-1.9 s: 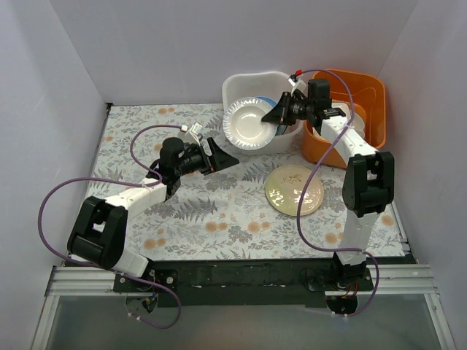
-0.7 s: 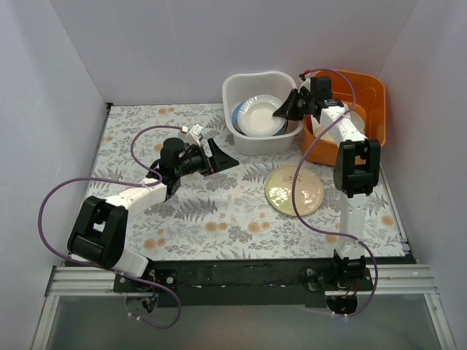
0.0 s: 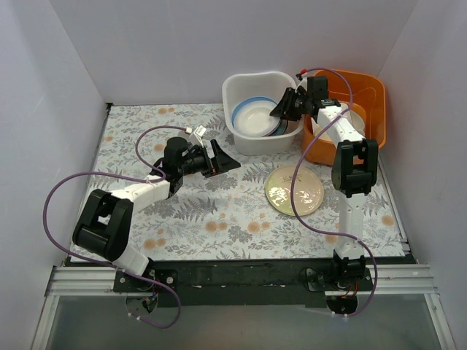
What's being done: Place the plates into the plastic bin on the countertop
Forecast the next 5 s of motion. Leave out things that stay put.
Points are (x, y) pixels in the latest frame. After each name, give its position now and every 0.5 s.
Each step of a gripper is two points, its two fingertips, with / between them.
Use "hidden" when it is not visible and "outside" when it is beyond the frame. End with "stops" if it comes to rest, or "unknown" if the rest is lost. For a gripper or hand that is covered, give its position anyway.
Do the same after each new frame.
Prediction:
cream and green plate with leaf sprig: (294, 190) (294, 190) (294, 190) (294, 190) (294, 190) (294, 190) (293, 189) (291, 188) (289, 186) (286, 182) (283, 177)
robot's left gripper: (228, 169)/(240, 164) (230, 175)/(242, 169) (245, 182)/(258, 177) (246, 182)/(259, 178) (253, 186)/(263, 183) (259, 189)/(268, 187) (264, 189)/(272, 188) (263, 188)/(264, 188) (260, 187)/(261, 187) stops
robot's right gripper: (271, 114)/(277, 116) (277, 94)/(288, 97) (287, 142)/(302, 144) (303, 167)/(319, 172) (312, 179)/(328, 186) (308, 184)/(322, 191) (307, 183)/(319, 188) (306, 183)/(316, 187) (304, 180)/(313, 183) (301, 178)/(308, 180) (281, 189)/(284, 189)

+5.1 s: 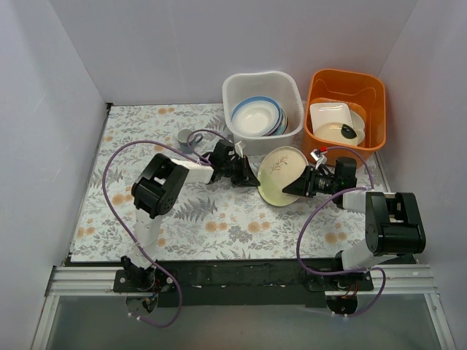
cream and green plate with leaf sprig: (283, 176) (282, 179) (279, 180) (277, 183) (277, 181) (277, 181) (276, 181) (276, 180) (274, 175) (269, 158) (264, 115)
robot's left gripper: (259, 185)/(260, 185) (256, 188)/(257, 188) (254, 191)/(255, 190) (247, 192)/(256, 192) (233, 189)/(254, 187) (230, 188)/(251, 187) (229, 183)/(250, 181) (220, 176)/(241, 172) (215, 176)/(233, 170) stops
robot's right gripper: (281, 189)/(284, 189) (285, 192)/(287, 192) (284, 193)/(285, 193) (282, 194)/(283, 194) (282, 192)/(283, 192) (282, 193)/(283, 193) (282, 193)/(283, 193) (282, 190)/(283, 191) (280, 188)/(281, 188) (275, 167)/(276, 167) (268, 122)/(269, 122)

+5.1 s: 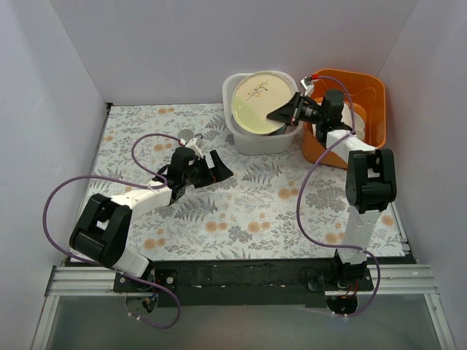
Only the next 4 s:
cream and green plate with leaf sprig: (263, 103) (264, 98) (268, 98) (264, 103) (260, 107) (256, 110) stops
robot's left gripper: (214, 179)/(232, 173) (213, 180)/(232, 174) (213, 180)/(232, 174) (213, 180)/(232, 175) (213, 181)/(232, 175) (213, 179)/(232, 173) (213, 180)/(232, 174) (213, 177)/(232, 171) (207, 171)/(226, 165)
robot's right gripper: (267, 115)/(268, 116) (267, 107)/(267, 108) (269, 109)/(270, 110) (265, 114)/(266, 115) (264, 116)/(268, 118) (271, 110)/(287, 116) (285, 102)/(305, 106) (284, 131)/(303, 135) (296, 186)/(317, 187)

